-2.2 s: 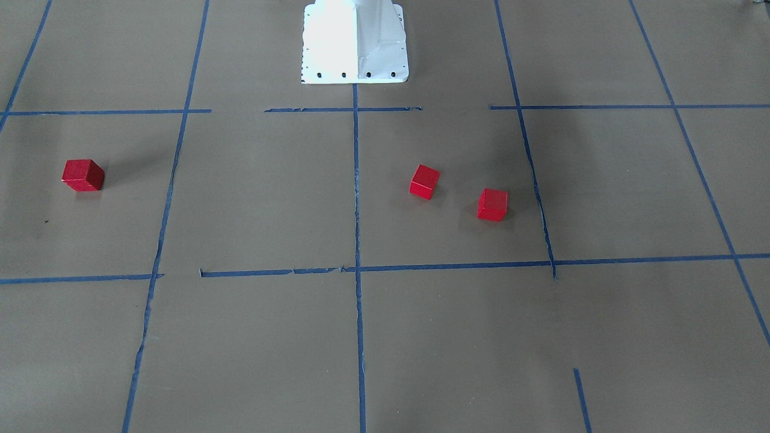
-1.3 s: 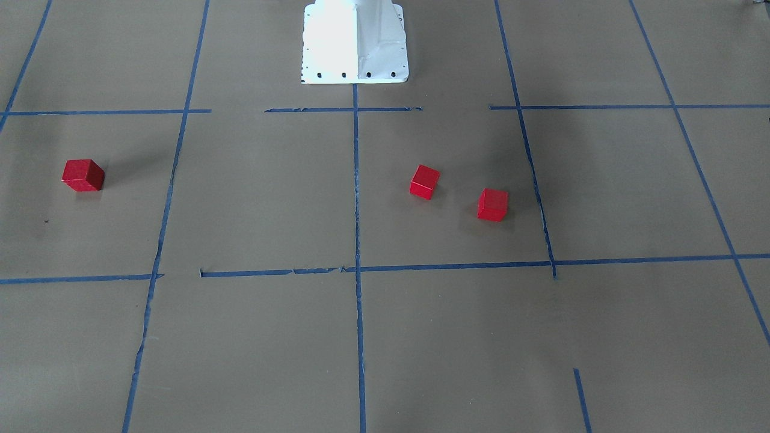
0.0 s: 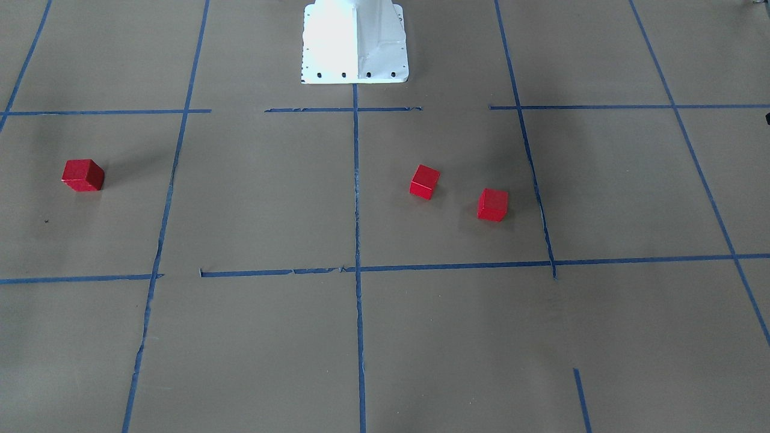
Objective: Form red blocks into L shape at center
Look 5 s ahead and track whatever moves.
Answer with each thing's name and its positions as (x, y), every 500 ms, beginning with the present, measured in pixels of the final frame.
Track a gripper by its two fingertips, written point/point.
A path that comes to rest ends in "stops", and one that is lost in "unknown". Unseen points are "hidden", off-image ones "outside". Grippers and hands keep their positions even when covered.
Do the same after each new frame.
red cube: (83, 176) (83, 176) (83, 176) (89, 177) (97, 178) (135, 173) (235, 156) (299, 163) (343, 168) (349, 170) (354, 171)
robot's right gripper: (34, 179)/outside (82, 172)/(35, 179) (92, 167)/(47, 173) (100, 168)/(55, 175) (100, 180)/(69, 185) (137, 178)/(110, 184) (254, 159)/(228, 165) (334, 166)/(309, 171) (366, 177)/(341, 180) (372, 180)/(347, 183) (375, 181)/(351, 183)

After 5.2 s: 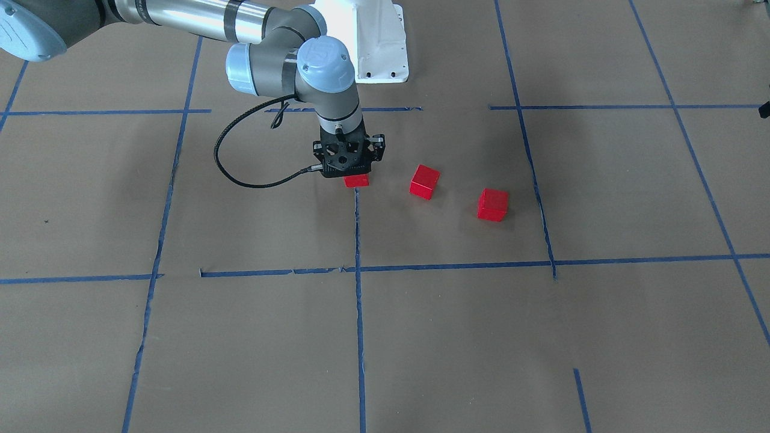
robot's left gripper: outside/(762, 112) outside/(762, 111) outside/(762, 111) outside/(731, 120) (647, 160)/(605, 138) (498, 163)/(460, 141) (449, 174)/(411, 153) (444, 186)/(408, 167) (436, 183)/(399, 168) (439, 188)/(405, 175) (431, 189)/(409, 180)
robot's right gripper: (376, 181)/(351, 184) (379, 185)/(354, 187) (385, 180)/(344, 183) (363, 168)/(318, 172) (323, 155)/(277, 160) (283, 156)/(236, 160) (236, 150)/(188, 156) (231, 150)/(183, 155) stops

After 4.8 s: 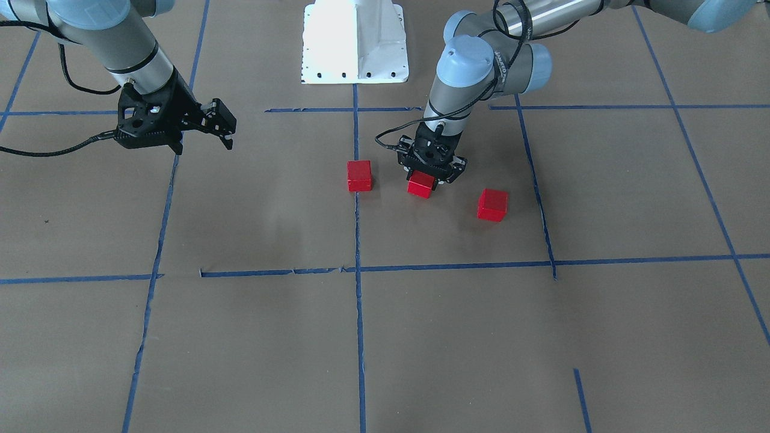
red cube: (422, 182) (406, 197) (384, 203) (370, 200) (364, 195) (363, 192) stops
robot's left gripper: (432, 188)/(410, 180) (423, 200)/(400, 192) (395, 209)/(370, 206) (379, 203)/(355, 204) (375, 198)/(350, 199) (373, 194)/(349, 195) (373, 193)/(349, 194) (372, 193)/(348, 193) (379, 189)/(339, 189) (400, 187)/(357, 185) (493, 212)/(449, 204)
robot's right gripper: (230, 152)/(182, 157) (230, 151)/(182, 156) (229, 149)/(182, 154) (215, 145)/(168, 149) stops

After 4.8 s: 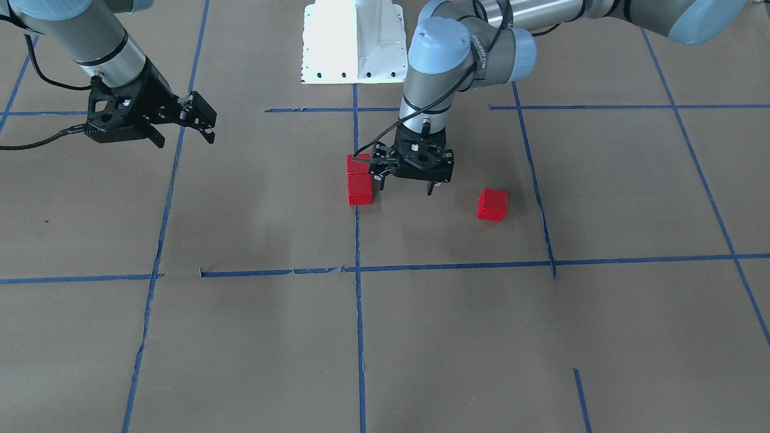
red cube: (492, 204) (492, 204) (491, 204) (487, 205) (477, 207) (467, 208) (442, 200) (418, 191) (400, 186) (395, 190) (390, 194)
robot's left gripper: (460, 204)/(416, 198) (526, 215)/(483, 207) (520, 207)/(479, 202) (510, 203)/(474, 199) (504, 208)/(480, 205) (481, 202)/(458, 207) (425, 177)/(411, 194) (404, 170)/(399, 190) (400, 175)/(404, 196) (395, 178)/(399, 199) (387, 183)/(391, 203)

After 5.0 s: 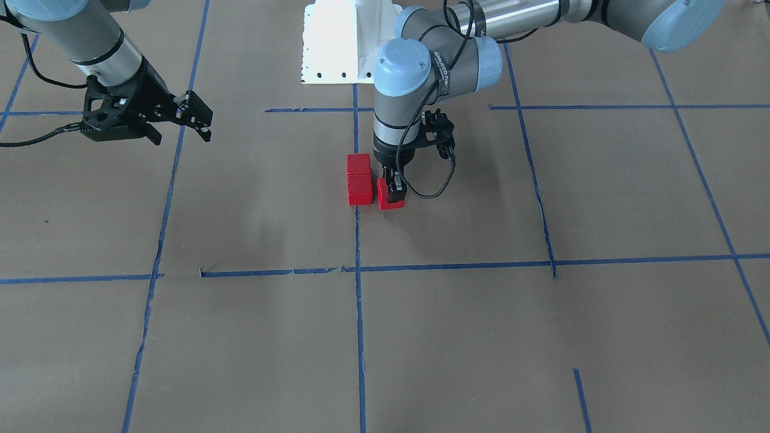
robot's left gripper: (387, 183)/(391, 203) (384, 178)/(387, 198) (383, 175)/(386, 195) (383, 175)/(386, 196) (380, 166)/(386, 201) (386, 153)/(390, 190) (450, 146)/(437, 180) (558, 158)/(532, 186) (702, 156)/(661, 170) outside/(761, 132) outside
robot's right gripper: (208, 142)/(161, 145) (208, 142)/(161, 145) (208, 142)/(161, 145) (208, 142)/(161, 145) (208, 141)/(162, 144) (203, 140)/(156, 143) (141, 152)/(95, 150) (18, 164)/outside outside outside outside

